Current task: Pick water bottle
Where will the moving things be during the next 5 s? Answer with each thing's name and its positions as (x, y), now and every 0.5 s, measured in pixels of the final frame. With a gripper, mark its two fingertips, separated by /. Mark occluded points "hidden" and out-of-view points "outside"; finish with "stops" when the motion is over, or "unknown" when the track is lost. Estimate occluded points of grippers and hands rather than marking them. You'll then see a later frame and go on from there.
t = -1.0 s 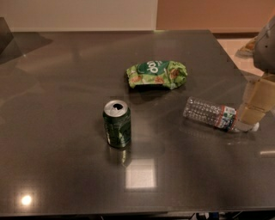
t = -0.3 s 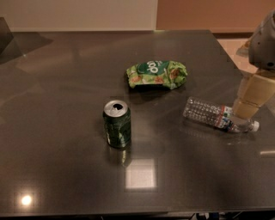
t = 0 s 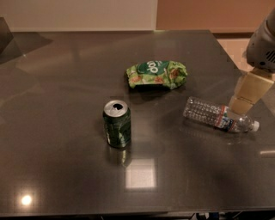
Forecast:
clear plastic water bottle: (219, 116) (219, 116) (219, 116) (219, 116) (219, 116) (219, 116) (218, 113) (217, 108) (216, 103) (209, 90) (204, 78)
robot gripper: (233, 117)/(234, 98) (230, 118)/(232, 100) (229, 123)/(232, 105) (228, 126)/(231, 108) (226, 130)/(230, 111) (225, 131)/(228, 112) (223, 127)/(227, 110) (222, 121)/(225, 106) (220, 114)/(224, 101) (215, 102)/(218, 89) (211, 90)/(214, 77)

